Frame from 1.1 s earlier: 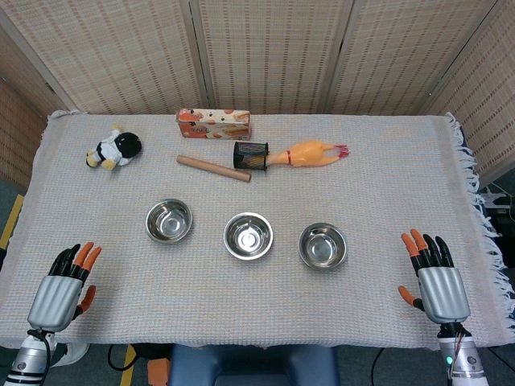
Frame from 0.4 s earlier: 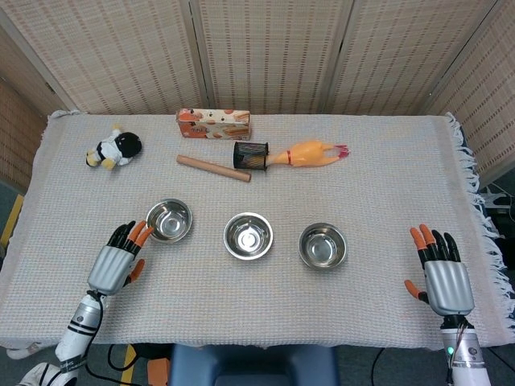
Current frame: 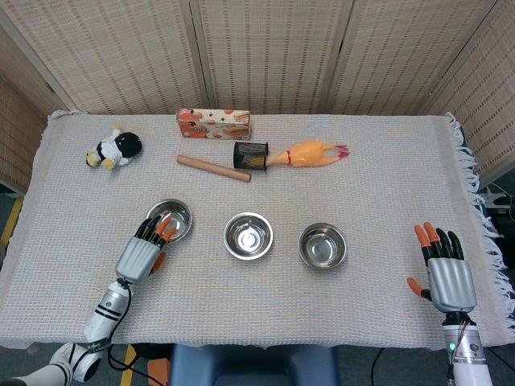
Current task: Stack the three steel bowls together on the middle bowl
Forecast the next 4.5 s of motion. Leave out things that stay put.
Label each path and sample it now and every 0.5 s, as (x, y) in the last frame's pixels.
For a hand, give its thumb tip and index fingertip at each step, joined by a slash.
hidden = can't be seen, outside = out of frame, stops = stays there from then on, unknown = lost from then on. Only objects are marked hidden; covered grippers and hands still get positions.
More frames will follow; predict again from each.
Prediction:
steel bowl: (169, 221) (167, 224) (182, 211) (240, 225) (249, 233) stops
steel bowl: (323, 246) (323, 246) (323, 246) (323, 246) (323, 246) (323, 246) (315, 242) (297, 232) (256, 232) (248, 233)
left robot hand: (164, 253)/(175, 230) (160, 245)/(165, 214) (171, 233)/(172, 207) (229, 240)/(233, 220) (226, 247)/(235, 226) (167, 259)/(181, 230) (106, 265)/(110, 229) (91, 262)/(91, 225) (81, 259)/(77, 222) (81, 264)/(79, 226)
right robot hand: (409, 279)/(416, 227) (407, 281)/(414, 228) (406, 285)/(412, 231) (407, 287)/(415, 232) (400, 288)/(405, 234) (367, 286)/(364, 234) (326, 272)/(318, 226) (298, 253)/(290, 214) (270, 248)/(260, 211) (322, 255)/(313, 211)

